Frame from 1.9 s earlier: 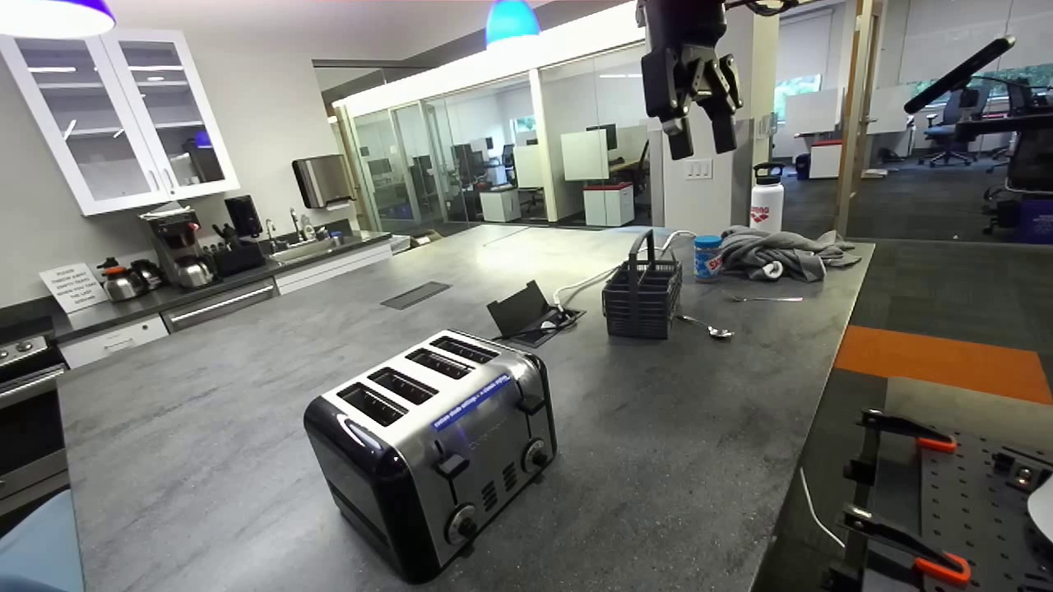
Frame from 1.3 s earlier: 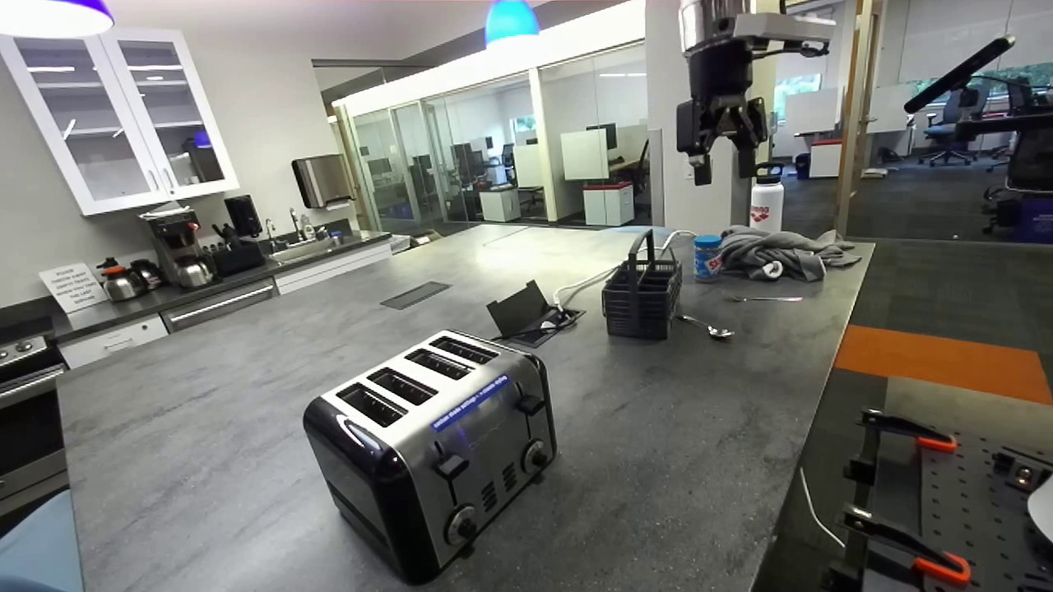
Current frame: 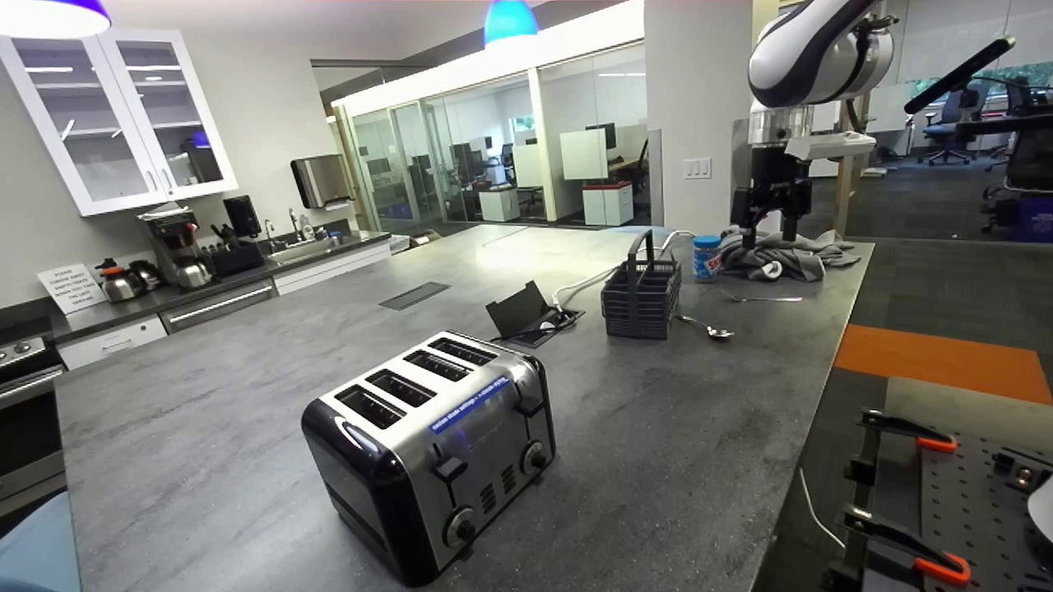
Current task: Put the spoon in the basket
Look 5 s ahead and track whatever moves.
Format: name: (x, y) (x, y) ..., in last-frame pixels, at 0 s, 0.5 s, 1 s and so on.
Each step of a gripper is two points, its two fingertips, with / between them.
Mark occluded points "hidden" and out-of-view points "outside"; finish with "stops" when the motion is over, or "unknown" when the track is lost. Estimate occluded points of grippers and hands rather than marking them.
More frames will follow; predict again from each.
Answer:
gripper: (784, 240)/(748, 248) (769, 250)/(737, 263) (754, 273)/(725, 287) (749, 277)/(722, 292) (726, 291)/(697, 304) (722, 298)/(694, 310) (722, 305)/(693, 316) (721, 310)/(692, 321) (715, 316)/(690, 326) (702, 322)/(694, 325) (703, 322)/(701, 323)

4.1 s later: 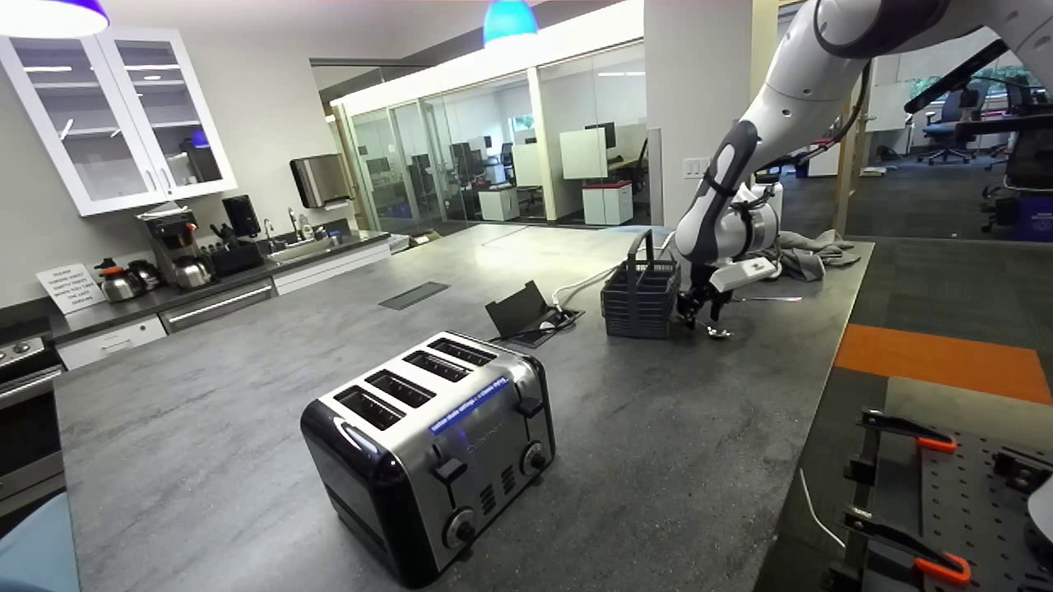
metal spoon: (708, 327) (708, 327) (716, 307) (725, 285) (728, 270) (728, 261) (730, 248) (726, 235) (718, 231) (717, 211) (711, 194)
gripper: (713, 317)/(691, 326) (701, 322)/(695, 324) (706, 321)/(704, 321) (719, 292)/(716, 293) (725, 271)/(722, 272) (725, 271)/(722, 271) (730, 259)/(727, 259) (727, 235)/(724, 234) (719, 235)/(716, 234) (715, 217)/(712, 216) (708, 203)/(706, 201)

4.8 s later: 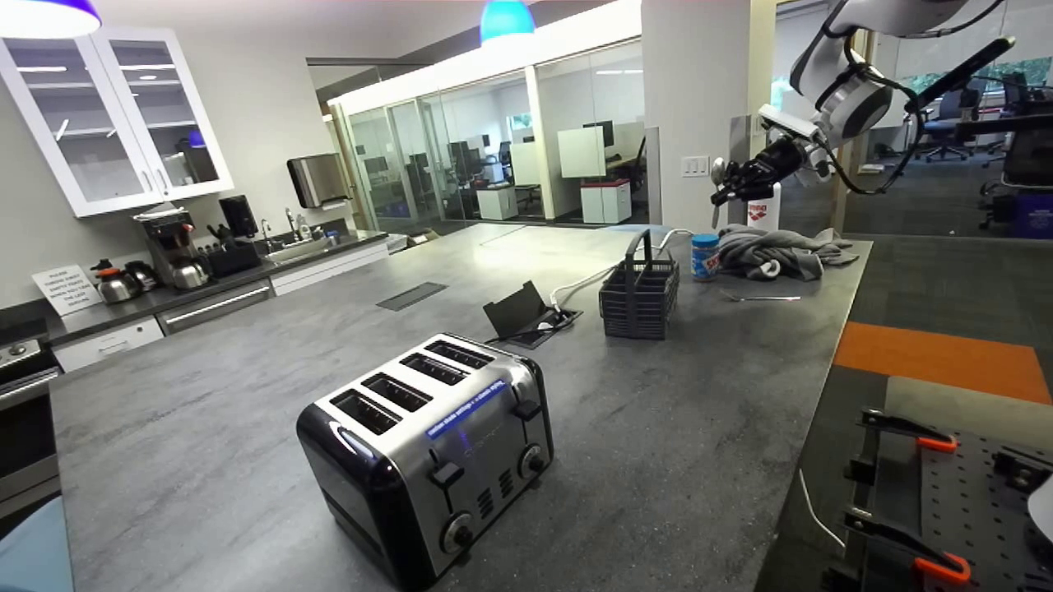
metal spoon: (717, 192) (701, 197) (684, 201) (674, 215) (668, 232) (667, 242) (666, 252) (664, 254) (666, 286) stops
gripper: (715, 205)/(713, 203) (696, 205)/(695, 204) (681, 212)/(680, 211) (671, 225)/(670, 225) (665, 241)/(664, 240) (664, 252)/(663, 252) (663, 262)/(662, 261) (658, 263)/(657, 262) (661, 262)/(655, 256) (669, 251)/(657, 240) (685, 212)/(667, 205)

